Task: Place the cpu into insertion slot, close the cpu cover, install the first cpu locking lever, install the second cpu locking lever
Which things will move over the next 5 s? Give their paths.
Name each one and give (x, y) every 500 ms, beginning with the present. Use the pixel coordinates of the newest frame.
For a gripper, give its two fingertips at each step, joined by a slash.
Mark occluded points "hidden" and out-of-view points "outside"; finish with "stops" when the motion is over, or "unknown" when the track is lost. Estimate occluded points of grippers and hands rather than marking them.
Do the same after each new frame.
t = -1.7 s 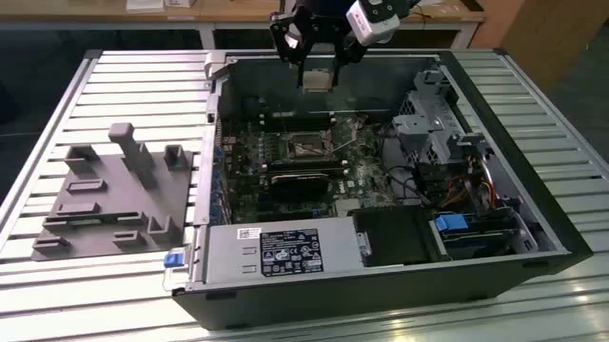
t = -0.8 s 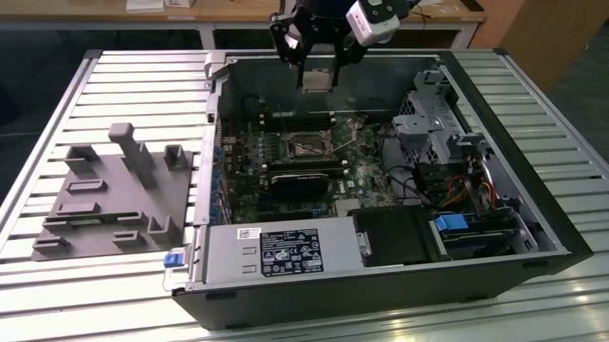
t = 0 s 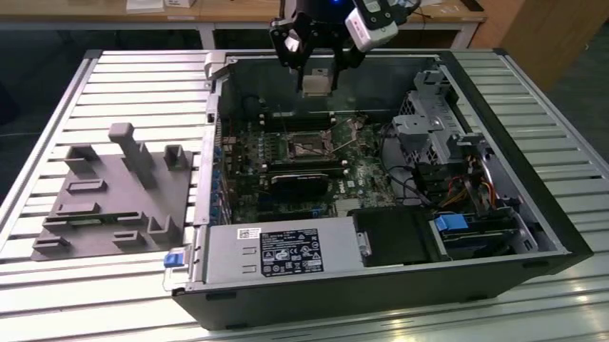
silver CPU chip: (316, 85) (316, 87) (316, 89) (316, 91) (316, 93) (316, 96) (315, 100) (314, 105) (313, 108) stops
gripper: (329, 94)/(302, 94) (329, 96)/(302, 96) (329, 98)/(302, 98) (329, 100)/(302, 100) (329, 101)/(302, 102) (328, 104)/(302, 104) (327, 108)/(301, 108) (326, 113)/(300, 113) stops

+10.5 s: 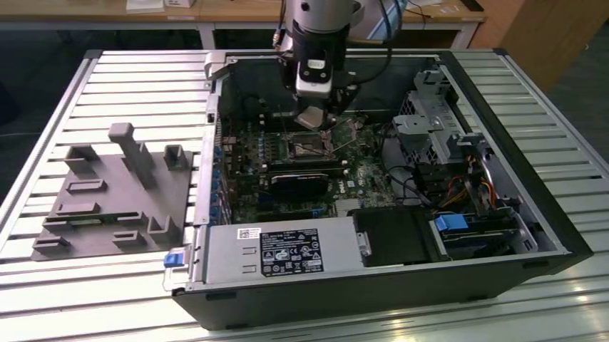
gripper: (324, 129)/(305, 118) (324, 130)/(306, 118) (324, 131)/(307, 118) (324, 132)/(308, 118) (323, 133)/(309, 118) (322, 134)/(310, 118) (322, 135)/(312, 118) (321, 136)/(313, 119) (320, 137)/(314, 119) stops

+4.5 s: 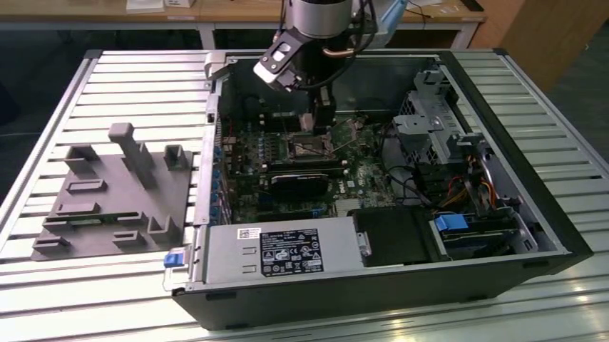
silver CPU chip: (313, 122) (313, 125) (313, 127) (312, 130) (312, 131) (311, 133) (310, 135) (310, 137) (309, 138) stops
gripper: (319, 138)/(315, 121) (318, 141)/(315, 123) (318, 144)/(315, 127) (317, 147)/(314, 129) (316, 147)/(313, 130) (315, 147)/(312, 130) (314, 150)/(311, 133) (314, 151)/(311, 134) stops

